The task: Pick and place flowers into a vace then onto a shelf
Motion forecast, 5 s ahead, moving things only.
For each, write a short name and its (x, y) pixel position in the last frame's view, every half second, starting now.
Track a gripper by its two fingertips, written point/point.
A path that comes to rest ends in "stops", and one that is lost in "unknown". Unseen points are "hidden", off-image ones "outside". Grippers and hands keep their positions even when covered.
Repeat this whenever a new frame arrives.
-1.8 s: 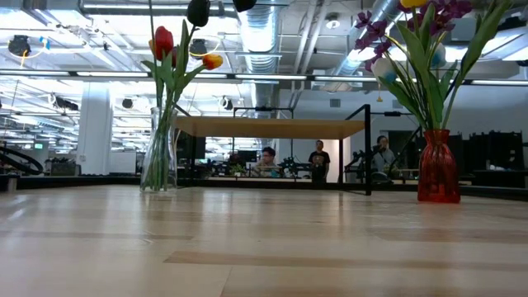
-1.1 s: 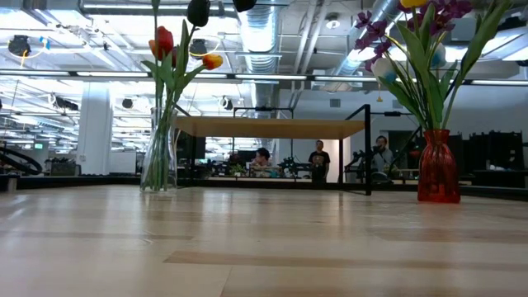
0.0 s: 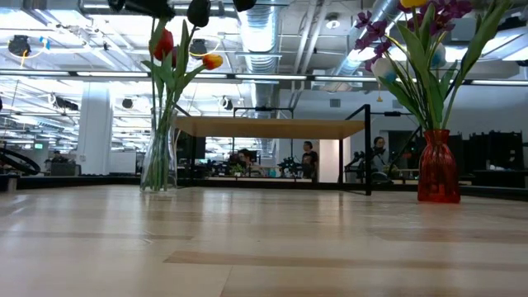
robot's left gripper: (173, 19)/(176, 17) (180, 63)/(183, 61) (181, 67)/(183, 66) (167, 70)/(166, 68) (144, 51)/(142, 45) outside outside outside outside outside outside

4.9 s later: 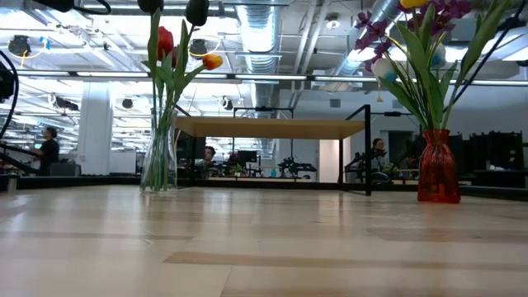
robot's right gripper: outside outside outside outside outside outside outside outside/(487, 33) outside (513, 152)/(512, 161) (476, 149)/(482, 156)

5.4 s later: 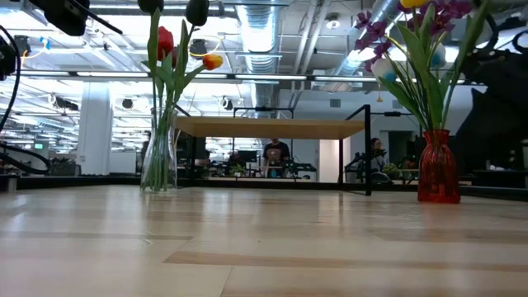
red glass vase: (438, 167) (436, 167) (436, 167) (436, 167) (434, 167) (431, 167) (431, 167) (430, 166) (423, 156) (403, 125) (373, 78)
robot's right gripper: (451, 149)/(462, 154) (437, 149)/(451, 153) (436, 148)/(449, 150) (426, 137)/(440, 139) (418, 137)/(432, 138) (414, 141)/(429, 141) (416, 152)/(429, 152) (416, 151)/(425, 152) (407, 140)/(415, 141) (388, 108)/(395, 111) (362, 56)/(368, 61)

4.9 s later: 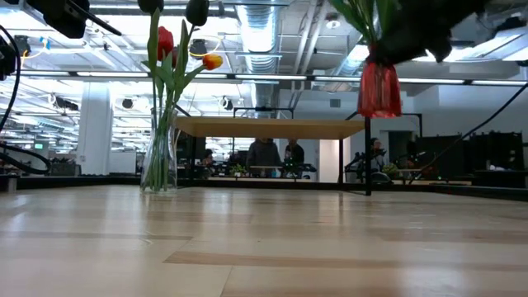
red glass vase: (380, 83) (346, 61) (331, 86) (321, 102) stops
robot's right gripper: (368, 63)/(374, 68) (338, 42)/(344, 47) (316, 60)/(322, 63) (311, 89)/(317, 91) (312, 93)/(318, 96) (308, 93)/(318, 97) (311, 94)/(323, 98) (323, 81)/(333, 86) (334, 91)/(343, 96) (341, 92)/(348, 96) (367, 25)/(365, 39)

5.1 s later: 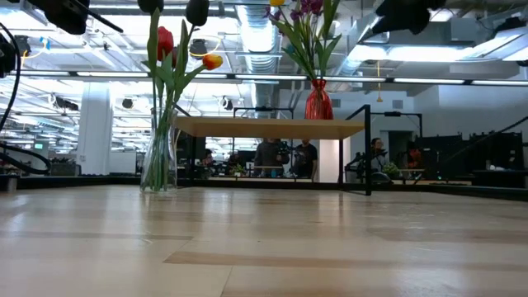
robot's left gripper: outside (108, 9)/outside (115, 80)/(117, 74) (132, 111)/(136, 109) (138, 124)/(147, 122) (139, 125)/(153, 125) (141, 130)/(154, 133) (140, 127)/(150, 132) (127, 107)/(136, 111) (119, 113)/(125, 112) (138, 114)/(145, 113)
robot's right gripper: (374, 17)/(371, 32) (389, 27)/(385, 42) (409, 9)/(400, 29) outside/(410, 21) (423, 2)/(410, 27) (420, 9)/(408, 33) (420, 8)/(408, 32) (419, 7)/(407, 32) (419, 4)/(407, 30) (412, 1)/(403, 27) (410, 2)/(402, 26)

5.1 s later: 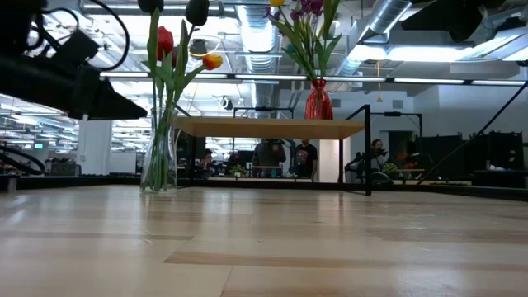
black tulip: (154, 84) (156, 85) (156, 85) (156, 85) (156, 85) (157, 83) (161, 69) (164, 55) (173, 43) (182, 30) (192, 17)
clear glass vase: (160, 152) (162, 152) (162, 152) (162, 152) (162, 152) (163, 150) (171, 136) (179, 121) (187, 105) (195, 87) (203, 70)
robot's left gripper: (141, 115)/(148, 114) (155, 120)/(160, 119) (160, 127)/(165, 126) (165, 128)/(168, 127) (169, 126)/(171, 123) (170, 123)/(172, 120) (173, 117)/(175, 113) (183, 92)/(185, 86) (195, 69)/(198, 63) (199, 33)/(206, 28) (203, 46)/(210, 41)

